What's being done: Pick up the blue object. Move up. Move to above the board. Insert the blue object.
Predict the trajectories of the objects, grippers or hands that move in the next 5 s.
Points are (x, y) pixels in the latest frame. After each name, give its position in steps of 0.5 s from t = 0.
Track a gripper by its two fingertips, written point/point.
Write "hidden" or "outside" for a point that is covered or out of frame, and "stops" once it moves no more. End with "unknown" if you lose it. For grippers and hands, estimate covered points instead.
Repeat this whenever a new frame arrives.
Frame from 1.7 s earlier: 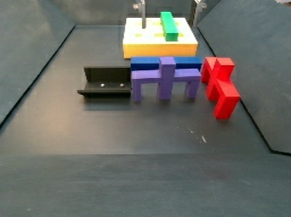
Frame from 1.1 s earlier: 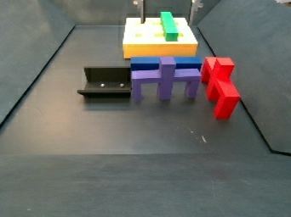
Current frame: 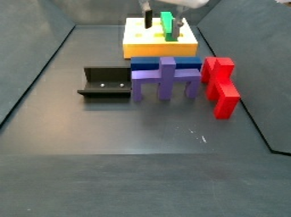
blue rectangular bar: (166, 65) (166, 65) (166, 65) (166, 65) (166, 65) (166, 65) (166, 66) (166, 65) (165, 65) (165, 60) (167, 33)
gripper: (148, 26)/(174, 35) (152, 32)/(167, 43) (157, 38)/(163, 50) (161, 51)/(163, 65) (168, 55)/(169, 69) (170, 58)/(171, 72) (170, 61)/(170, 68) (169, 61)/(170, 67) (168, 61)/(169, 68) (168, 58)/(169, 64) (171, 29)/(172, 34)

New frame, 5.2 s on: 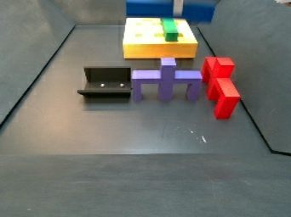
blue rectangular bar: (170, 10) hidden hidden hidden hidden hidden hidden hidden hidden (151, 7) (147, 17)
gripper: (175, 5)/(176, 9) outside outside outside outside outside outside outside outside (143, 3)/(154, 3) (138, 12)/(149, 13)

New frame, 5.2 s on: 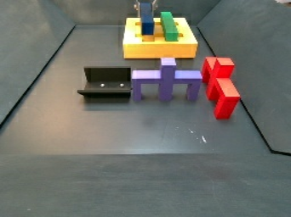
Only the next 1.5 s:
blue rectangular bar: (147, 19) (148, 23) (148, 25) (148, 27)
gripper: (139, 15)/(150, 15) (141, 19)/(151, 18) (142, 21)/(152, 21) (141, 23)/(152, 22)

